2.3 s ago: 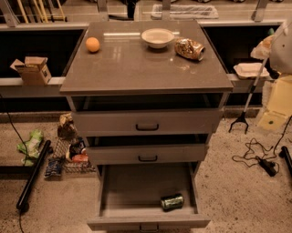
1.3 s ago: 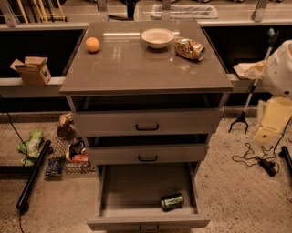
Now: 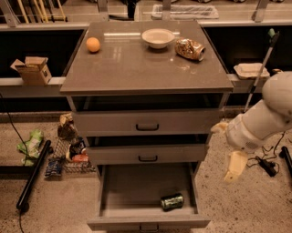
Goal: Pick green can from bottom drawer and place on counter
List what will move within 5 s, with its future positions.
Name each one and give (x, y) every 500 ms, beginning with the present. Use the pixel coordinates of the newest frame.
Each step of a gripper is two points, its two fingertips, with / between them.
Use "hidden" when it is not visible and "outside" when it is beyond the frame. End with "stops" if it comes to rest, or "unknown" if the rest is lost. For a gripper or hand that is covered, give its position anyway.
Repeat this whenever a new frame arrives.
robot gripper: (226, 182)/(211, 130) (210, 190)/(196, 142) (193, 202)/(183, 156) (191, 200)/(180, 156) (188, 199)/(177, 156) (185, 199)/(173, 158) (183, 200)/(171, 160) (182, 200)/(170, 162) (181, 203)/(168, 166) (180, 205)/(169, 169) (180, 208)/(169, 172)

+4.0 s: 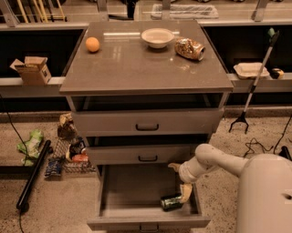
green can: (172, 202) (172, 202) (172, 202) (172, 202) (172, 202) (172, 202) (172, 201) (171, 199) (175, 196) (181, 185) (185, 177)
robot gripper: (181, 203)/(168, 166) (180, 205)/(169, 169) (180, 208)/(169, 172) (179, 210)/(169, 175) (179, 211)/(170, 178) (179, 213)/(171, 180) (176, 210)/(171, 185) (173, 206)/(171, 190) (176, 203)/(175, 188) (184, 193)/(182, 177) (188, 185)/(186, 169)

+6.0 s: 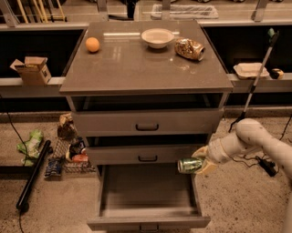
green can: (192, 165) (194, 161) (196, 158) (199, 154) (201, 147) (204, 140) (208, 124) (209, 111) (207, 99) (203, 83) (200, 62)
robot gripper: (195, 173)/(192, 156) (198, 170)/(194, 152) (201, 167)/(197, 148) (203, 163)/(200, 144) (205, 157)/(202, 137) (207, 150)/(205, 130) (212, 135)/(208, 114) (214, 122)/(209, 100) (211, 109)/(208, 86) (206, 93)/(204, 72) (201, 71)/(201, 51)

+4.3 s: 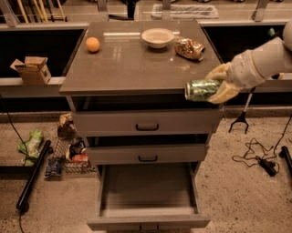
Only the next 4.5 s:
green can: (204, 91) (201, 69) (194, 59) (186, 57) (181, 60) (177, 62) (175, 62) (174, 63) stops
robot gripper: (208, 100)/(205, 78) (203, 79)/(202, 58) (194, 68)/(196, 49) (185, 66)/(190, 48) (180, 68)/(186, 51) (175, 69)/(182, 53) (174, 69)/(181, 53) (172, 72)/(181, 49) (176, 74)/(188, 40) (180, 73)/(193, 35)

